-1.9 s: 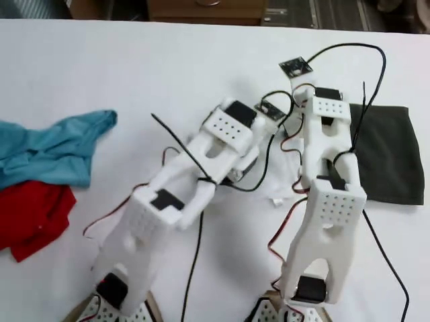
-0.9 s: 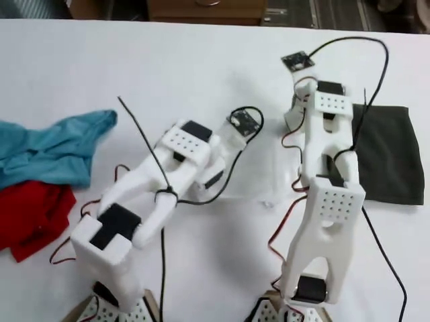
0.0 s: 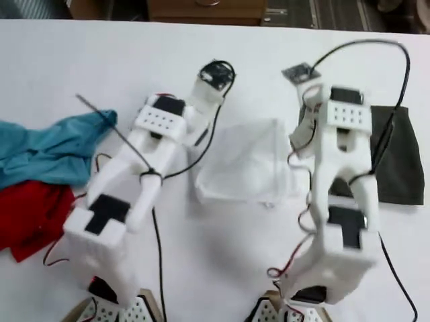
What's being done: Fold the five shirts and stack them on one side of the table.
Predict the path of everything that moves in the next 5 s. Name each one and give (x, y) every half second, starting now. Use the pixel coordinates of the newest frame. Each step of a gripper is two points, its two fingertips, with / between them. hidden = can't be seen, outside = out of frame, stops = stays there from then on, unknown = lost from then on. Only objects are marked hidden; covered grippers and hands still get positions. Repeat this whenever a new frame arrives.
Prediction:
left gripper: (201, 147)/(191, 142) (205, 151)/(196, 147) (204, 150)/(196, 147) (204, 150)/(196, 147) (197, 131)/(189, 128) (201, 134)/(192, 130) (204, 139)/(194, 135) (182, 131)/(173, 128) (161, 123)/(152, 121) stops
right gripper: (296, 154)/(303, 152) (272, 194)/(279, 190) (276, 191)/(283, 188) (286, 187)/(292, 184) (298, 175)/(305, 171) (301, 166)/(307, 162) (285, 146)/(292, 142) (276, 140)/(289, 135) (270, 141)/(289, 135) (266, 146)/(285, 141) (261, 151)/(282, 147)

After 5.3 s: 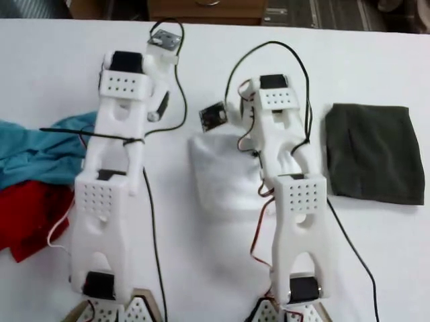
white shirt: (246, 170) (251, 173) (256, 176) (259, 179) (259, 179) (257, 182) (255, 183) (260, 178) (286, 155) (311, 131) (344, 114)
right gripper: (258, 154)/(279, 151) (266, 156)/(287, 153) (274, 158)/(294, 156) (280, 158)/(299, 157) (277, 155)/(297, 156) (274, 162)/(292, 160) (275, 167)/(287, 164) (280, 163)/(287, 161) (300, 144)/(307, 141) (320, 125)/(327, 122) (354, 113)/(360, 110)

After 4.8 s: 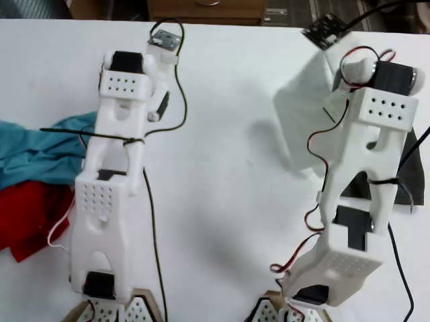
white shirt: (327, 117) (371, 109) (386, 115) (402, 121) (384, 116) (364, 113) (356, 127) (329, 116) (340, 123) (364, 137) (377, 142)
right gripper: (333, 113)/(339, 111) (386, 112)/(392, 109) (402, 120)/(408, 117) (419, 127)/(425, 125) (406, 122)/(412, 119) (385, 121)/(391, 117) (369, 130)/(375, 127) (345, 123)/(351, 120) (361, 128)/(367, 125) (389, 137)/(395, 134) (405, 140)/(411, 137)

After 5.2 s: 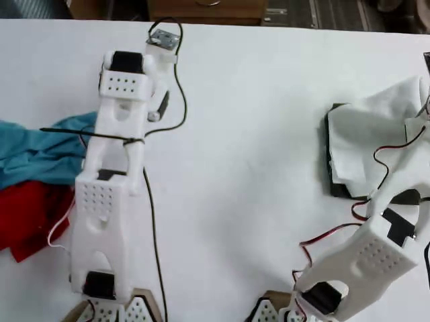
white shirt: (378, 141) (377, 145) (378, 146) (380, 147) (384, 147) (390, 147) stops
left gripper: (159, 122)/(149, 119) (156, 133)/(147, 130) stops
right gripper: (407, 139)/(413, 136) (405, 144)/(411, 141) (421, 146)/(427, 144) (417, 165)/(427, 162) outside outside outside (361, 160)/(374, 160) (350, 170)/(363, 168) (357, 181)/(370, 180) (352, 180)/(366, 178)

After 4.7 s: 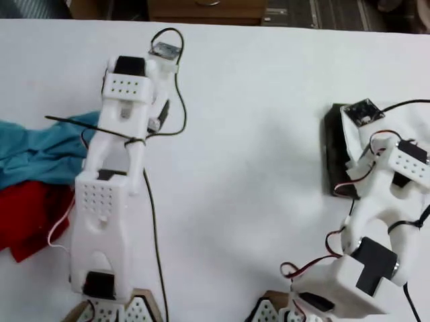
white shirt: (390, 148) (389, 148) (393, 150) (392, 150) (382, 151) (376, 152) stops
left gripper: (156, 133)/(147, 130) (156, 133)/(147, 130) (156, 133)/(147, 130) (156, 133)/(147, 130) (156, 133)/(147, 130) (156, 133)/(147, 130) (156, 133)/(147, 130) (156, 133)/(147, 130) (155, 131)/(146, 129) (63, 110)/(49, 112) outside
right gripper: (353, 181)/(367, 180) (352, 179)/(365, 178) (361, 181)/(371, 181) (361, 178)/(370, 178) (350, 173)/(358, 173) (344, 173)/(354, 172) (357, 169)/(369, 169) (363, 173)/(374, 174) (388, 166)/(396, 168) (294, 180)/(304, 176) (306, 205)/(315, 200)

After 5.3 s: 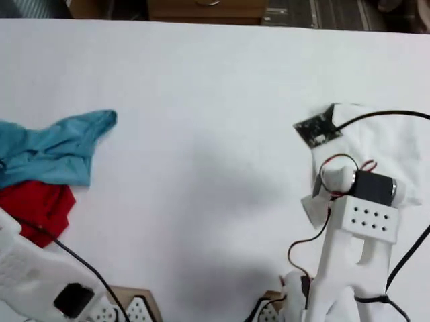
teal shirt: (48, 150) (48, 150) (50, 149) (50, 149) (50, 149) (50, 149) (50, 148) (61, 142) (112, 134) (156, 165) (167, 168)
left gripper: outside outside (42, 157)/(20, 166) (69, 115)/(58, 117) outside outside outside (33, 119)/(27, 120) (150, 102)/(143, 101) (211, 146)/(201, 142) (216, 144)/(195, 137)
right gripper: (313, 220)/(322, 215) (314, 223)/(324, 217) (317, 226)/(327, 221) (320, 225)/(329, 220) (322, 224)/(332, 219) (323, 224)/(333, 218) (324, 223)/(333, 217) (325, 219)/(334, 213) (326, 214)/(335, 208) stops

